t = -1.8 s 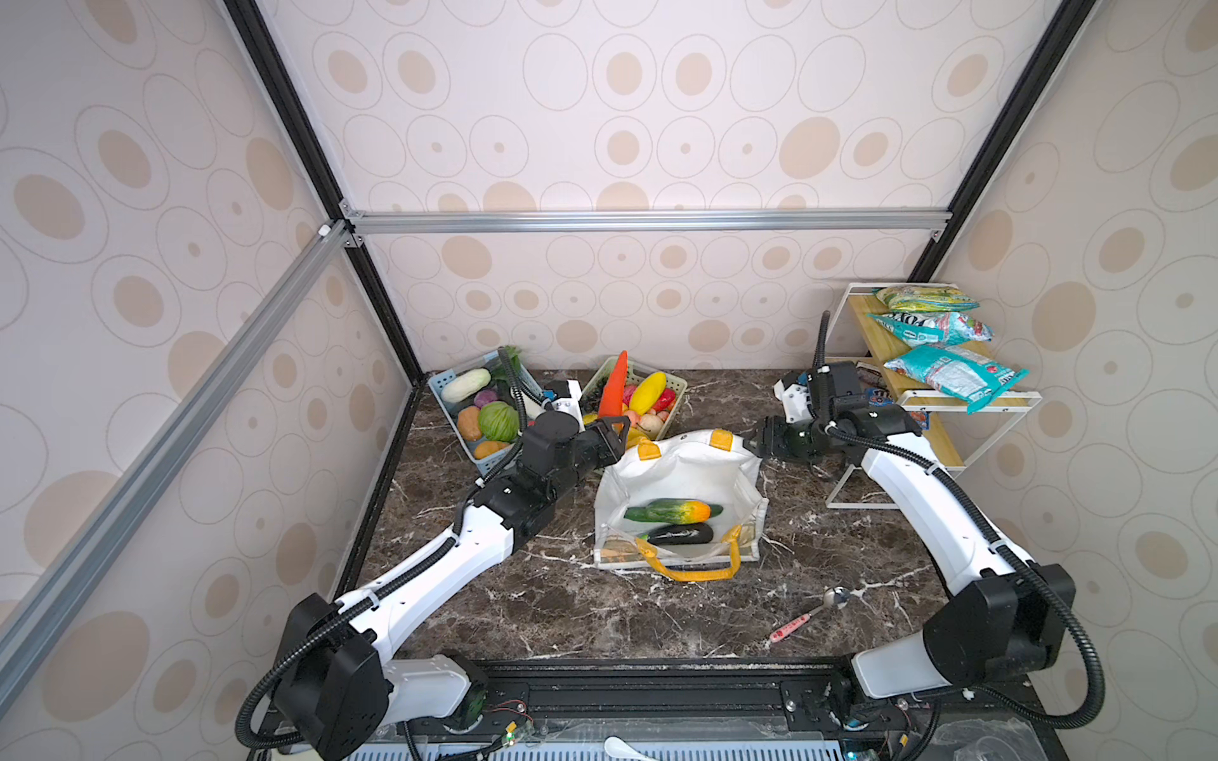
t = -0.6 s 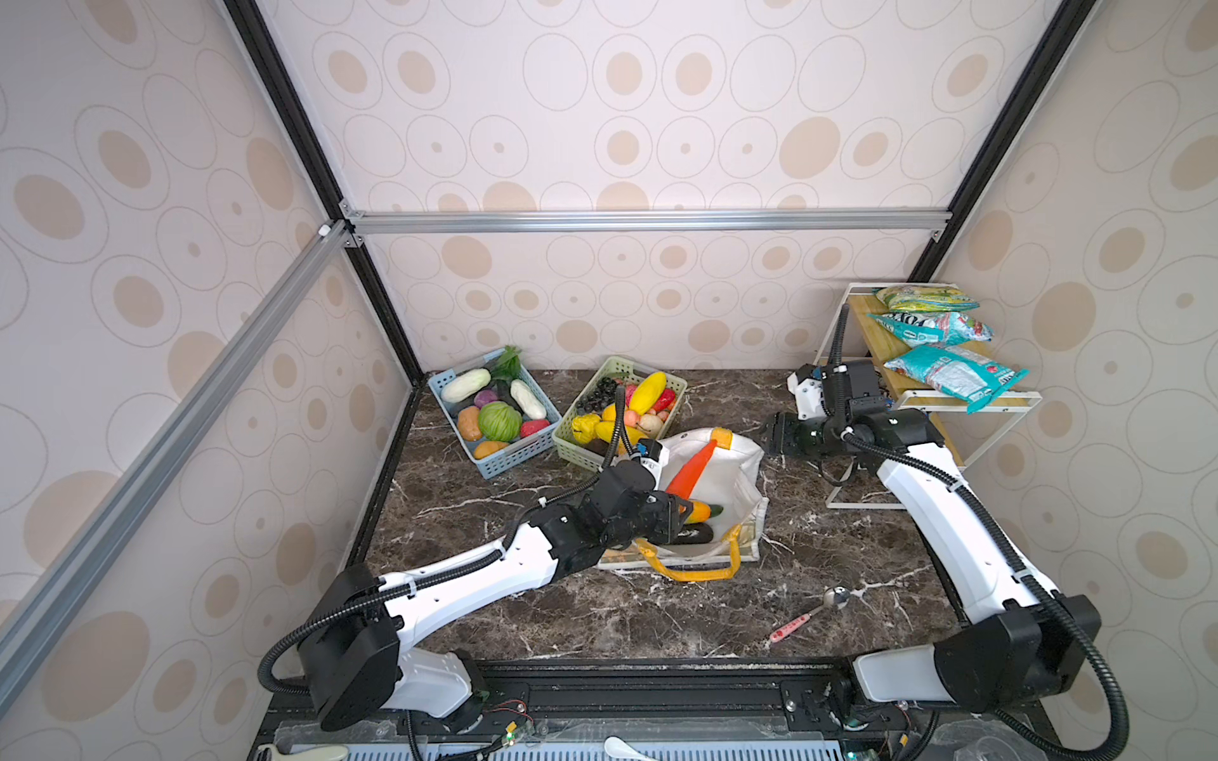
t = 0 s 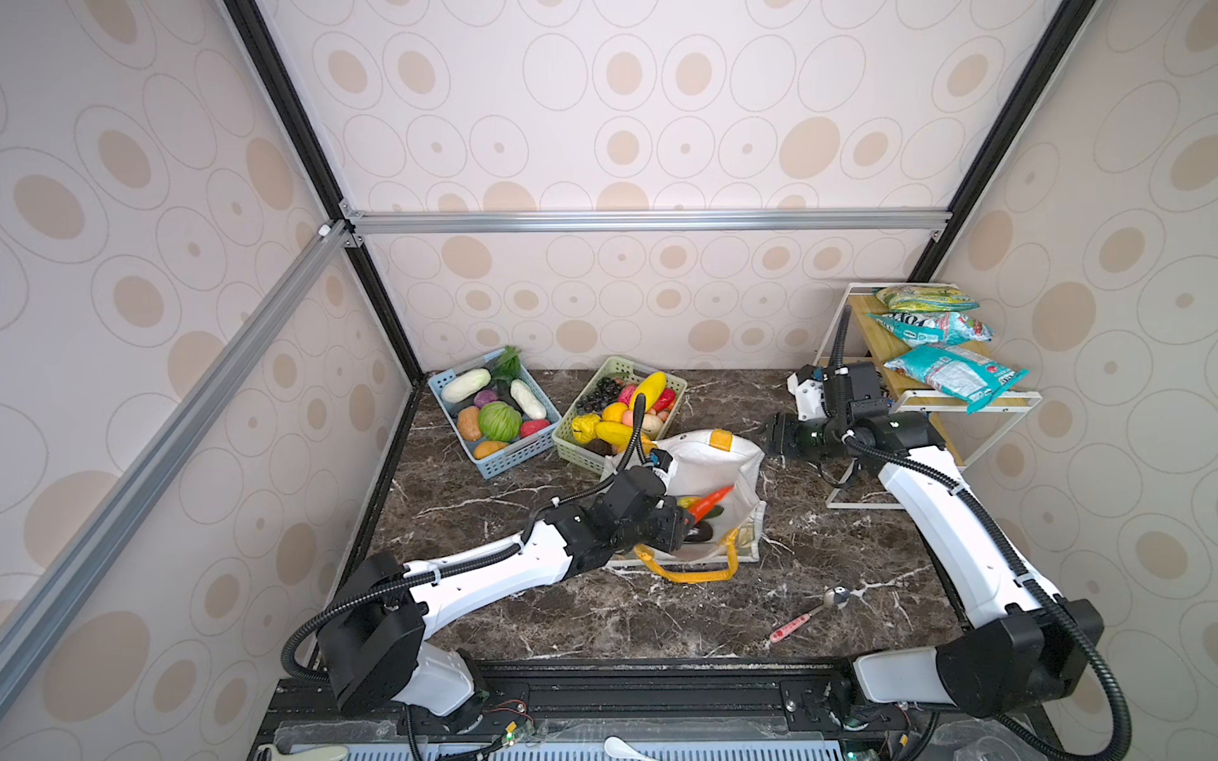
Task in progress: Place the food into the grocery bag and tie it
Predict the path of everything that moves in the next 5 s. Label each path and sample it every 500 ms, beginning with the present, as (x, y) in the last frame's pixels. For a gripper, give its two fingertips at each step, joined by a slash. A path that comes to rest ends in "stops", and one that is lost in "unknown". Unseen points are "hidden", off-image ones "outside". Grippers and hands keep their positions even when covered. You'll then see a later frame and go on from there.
robot's left gripper: (670, 514)/(694, 522) (669, 494)/(701, 503) (651, 445)/(683, 448) (591, 402)/(624, 397) (528, 394)/(559, 383) (521, 408)/(547, 396) (521, 406)/(539, 394) (521, 397)/(536, 385) (516, 406)/(530, 395) stops
robot's right gripper: (753, 437)/(780, 442) (752, 439)/(779, 444) (749, 431)/(776, 436) (744, 419)/(770, 424) (734, 407)/(759, 410) (726, 403)/(752, 406) (723, 404)/(749, 406) stops

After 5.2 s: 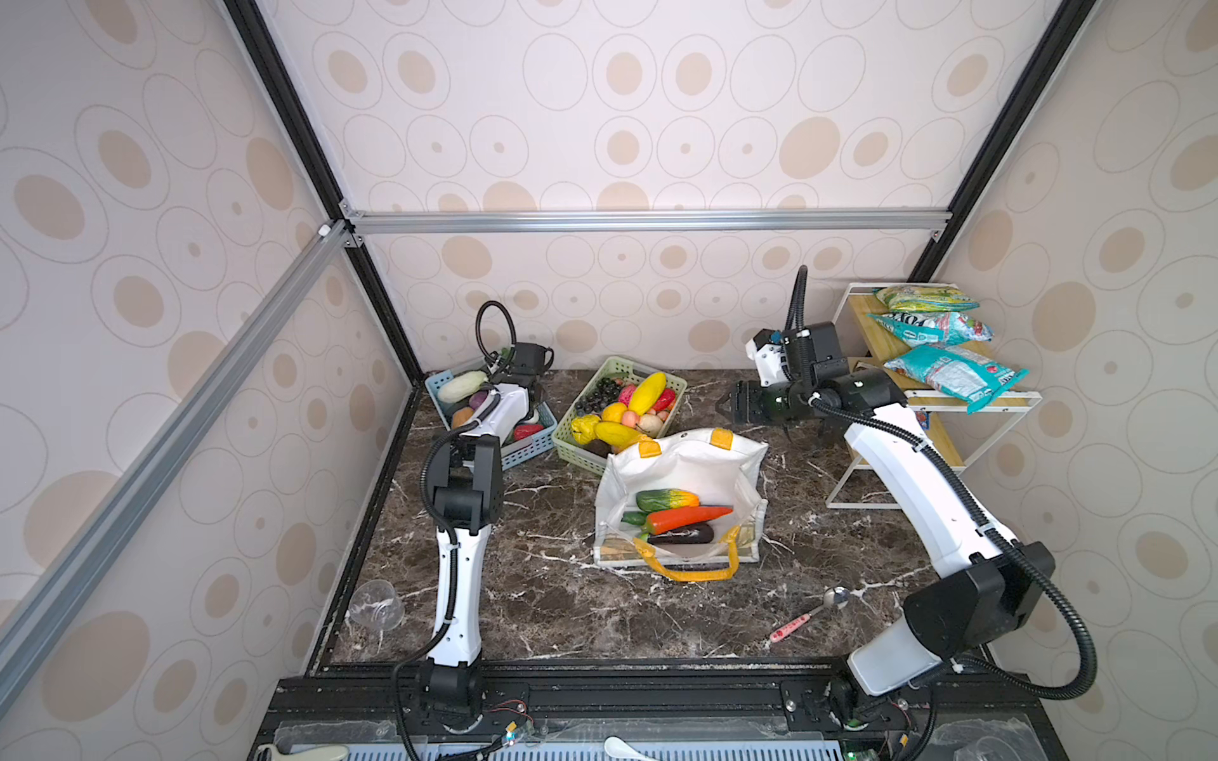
white radish with green leaves: (521, 388) (521, 388) (523, 390) (523, 375) (526, 371) (563, 372) (634, 387) (673, 410) (696, 452) (702, 482) (698, 501)
robot's left gripper: (511, 407)/(525, 396) (515, 407)/(525, 399) (510, 391)/(519, 383) (510, 383)/(520, 374) (515, 385)/(527, 376) (556, 381)/(569, 374) (625, 399)/(639, 395) (664, 421)/(679, 421) (683, 464)/(699, 468) (685, 493)/(700, 499) (676, 505)/(695, 514)
robot's right gripper: (717, 407)/(743, 409) (717, 408)/(743, 409) (717, 409)/(744, 411) (717, 410)/(744, 412) (717, 417)/(743, 418) (719, 422)/(746, 423) (722, 424)/(750, 426) (732, 424)/(759, 427) (746, 426)/(774, 430) stops

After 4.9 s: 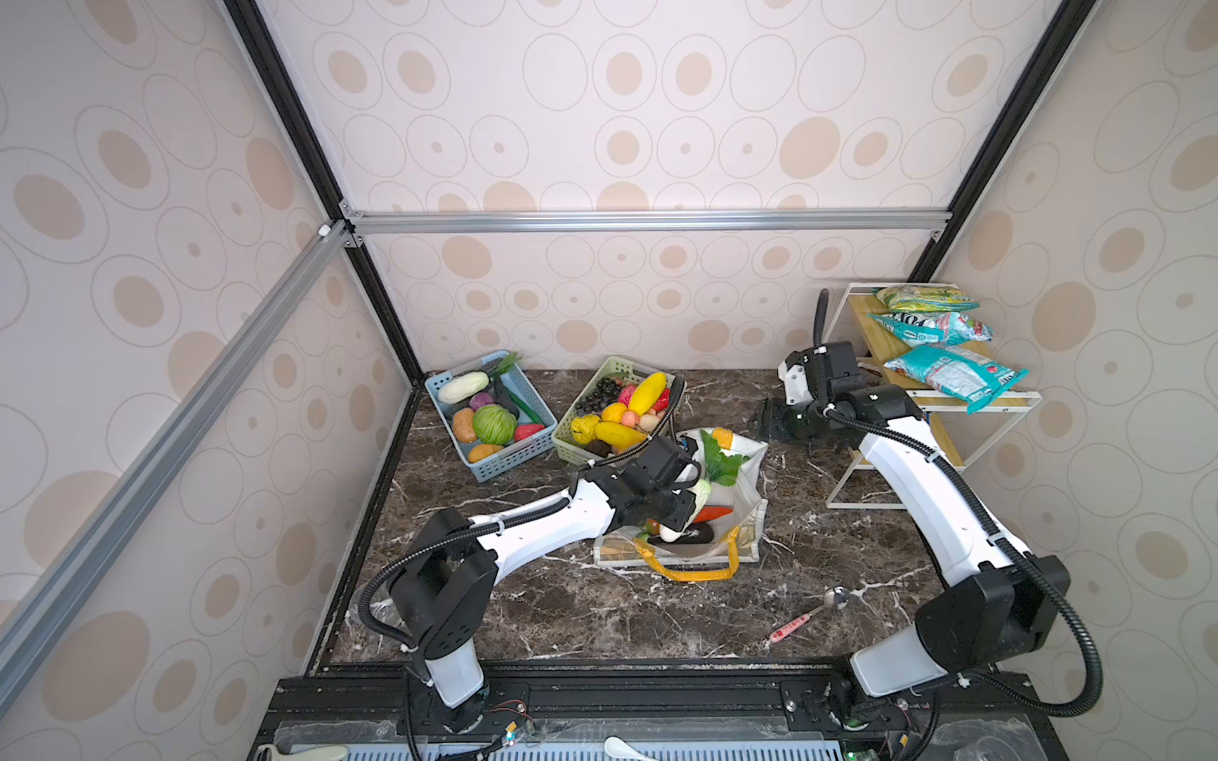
white radish with green leaves: (697, 495) (700, 517) stops
robot's left gripper: (679, 502)/(696, 510) (673, 491)/(700, 504) (677, 420)/(711, 434) (668, 401)/(703, 425) (652, 408)/(683, 432) (662, 420)/(681, 436) (677, 433)/(678, 434) (680, 442)/(682, 443) (679, 441)/(680, 442) (676, 443)/(677, 444) (662, 460)/(664, 460)
robot's right gripper: (749, 425)/(777, 430) (748, 425)/(776, 430) (746, 429)/(774, 434) (746, 429)/(773, 434) (745, 430)/(772, 436) (745, 429)/(773, 435) (742, 432)/(770, 437) (739, 442)/(767, 446) (750, 463)/(772, 464) (743, 492)/(749, 492) (742, 468)/(742, 468)

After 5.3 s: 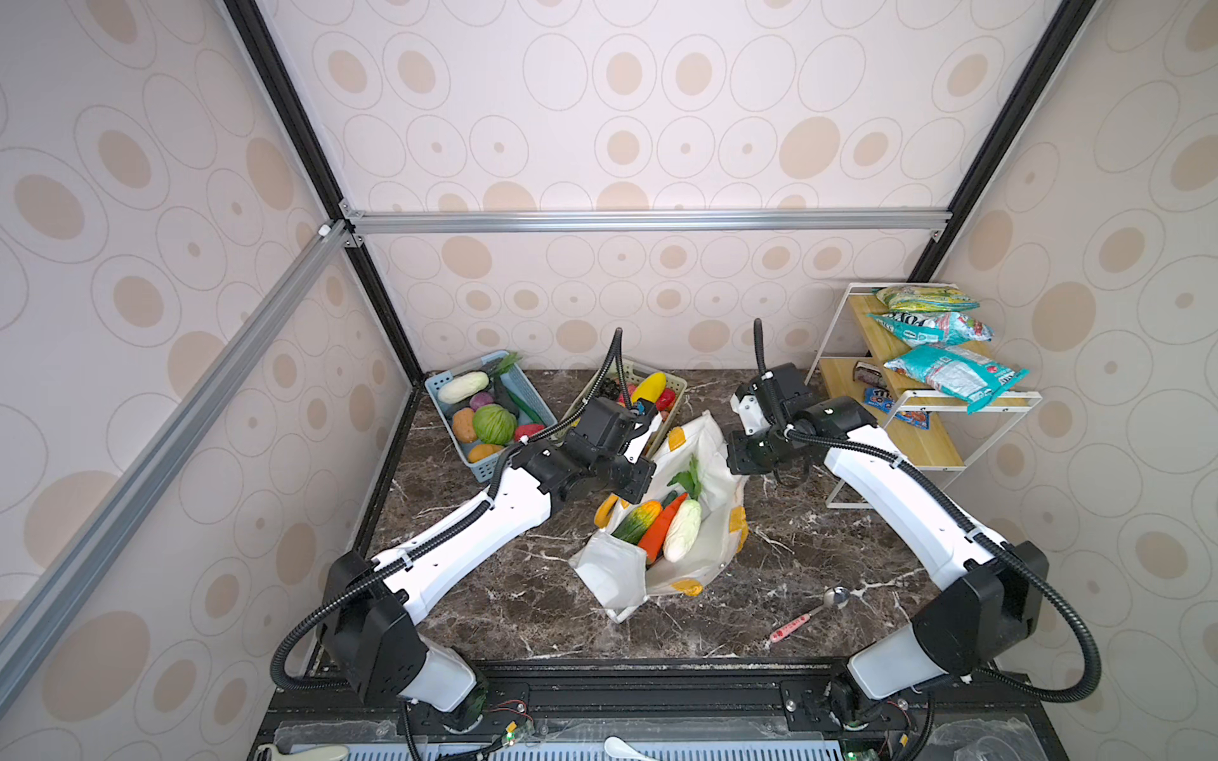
teal snack packet: (957, 375) (957, 375) hidden hidden (957, 375) (960, 375) (958, 375) (944, 377) (926, 380) (908, 382) (898, 382)
robot's right gripper: (728, 463)/(729, 463) (721, 424)/(749, 423) (860, 367)/(906, 373) (897, 369)/(949, 370) (915, 372)/(968, 365) (911, 374)/(947, 366) (921, 367)/(929, 366) (921, 359)/(927, 358) (902, 345)/(909, 345) (871, 354)/(915, 352) (872, 386)/(919, 371)

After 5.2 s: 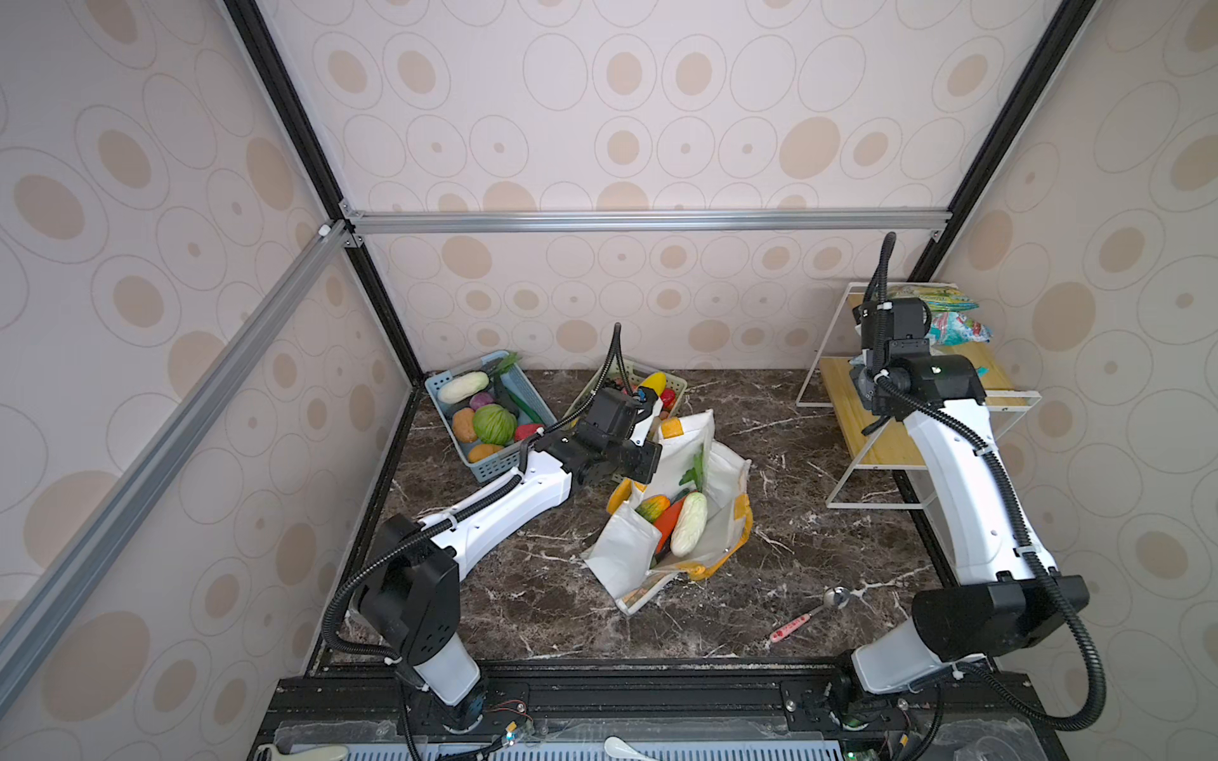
white radish with green leaves: (691, 514) (691, 514) (691, 514) (691, 514) (691, 514) (691, 514) (692, 514) (698, 514) (709, 515) stops
teal snack packet: (894, 382) (894, 378) (885, 368) (835, 372) (763, 408) (714, 455) (710, 470) hidden (693, 491) stops
robot's right gripper: (885, 380)/(914, 369) (897, 366)/(905, 364) (892, 356)/(896, 355) (844, 370)/(847, 370) (772, 401)/(775, 400) (712, 459)/(713, 458) (714, 469)/(716, 468) (700, 471)/(703, 470) (706, 474)/(711, 471) (683, 478)/(709, 466) (719, 431)/(752, 431)

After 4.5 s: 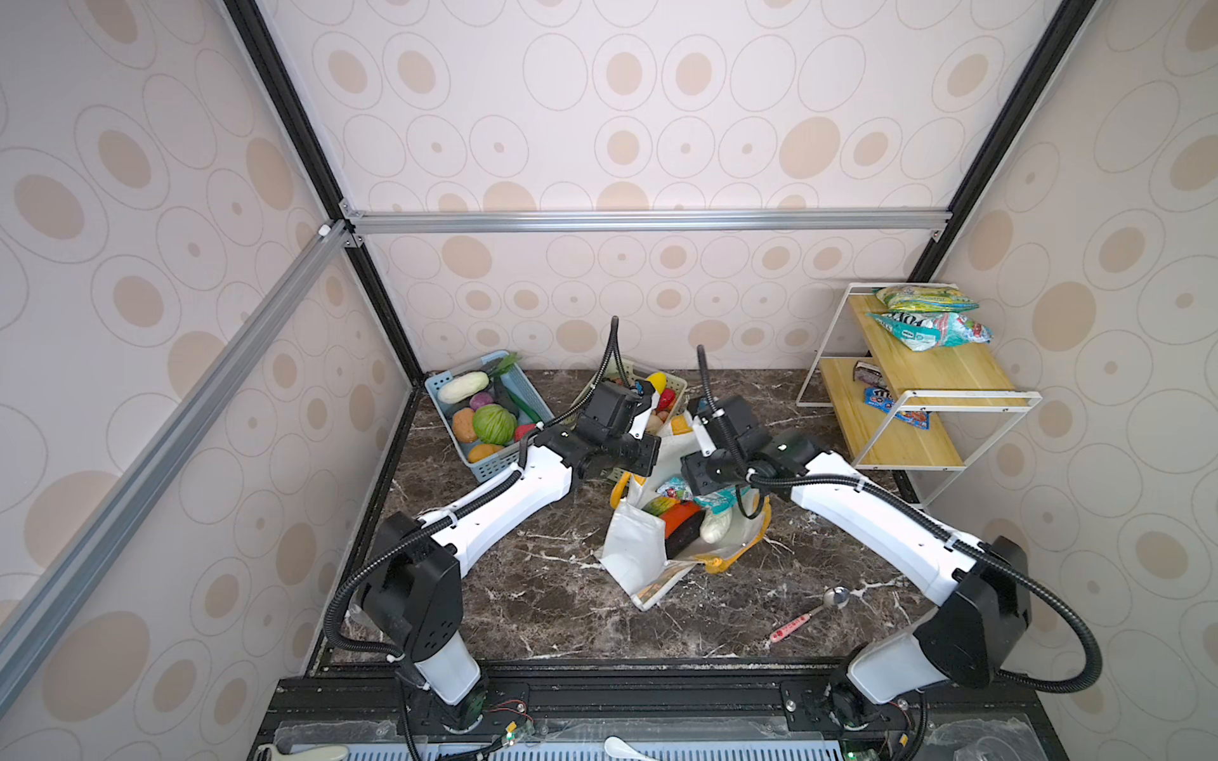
orange carrot: (678, 516) (678, 516) (678, 516) (686, 511) (717, 488) stops
white radish with green leaves: (716, 514) (716, 512) (716, 512) (721, 507) (747, 484) stops
white grocery bag with yellow handles: (687, 506) (687, 506) (687, 506) (693, 502) (720, 482) stops
teal snack packet: (698, 493) (700, 493) (700, 493) (706, 489) (731, 468) stops
green and yellow papaya: (660, 504) (660, 504) (660, 504) (669, 500) (701, 478) stops
dark purple eggplant: (683, 535) (683, 535) (683, 535) (692, 528) (724, 507) (732, 501) stops
robot's left gripper: (657, 450)/(658, 450) (656, 449)/(658, 450) (659, 447)/(660, 448) (673, 449)/(674, 450) (709, 434)/(710, 435) (680, 409)/(705, 414) (592, 368)/(620, 366) (532, 396)/(561, 389) (600, 427)/(627, 421) (617, 436)/(643, 427) (620, 438)/(646, 427)
robot's right gripper: (685, 471)/(712, 461) (723, 433)/(756, 432) (756, 480)/(789, 481) (766, 480)/(766, 480) (778, 436)/(785, 437) (771, 414)/(801, 417) (773, 395)/(807, 398) (728, 401)/(761, 398) (725, 409)/(758, 405) stops

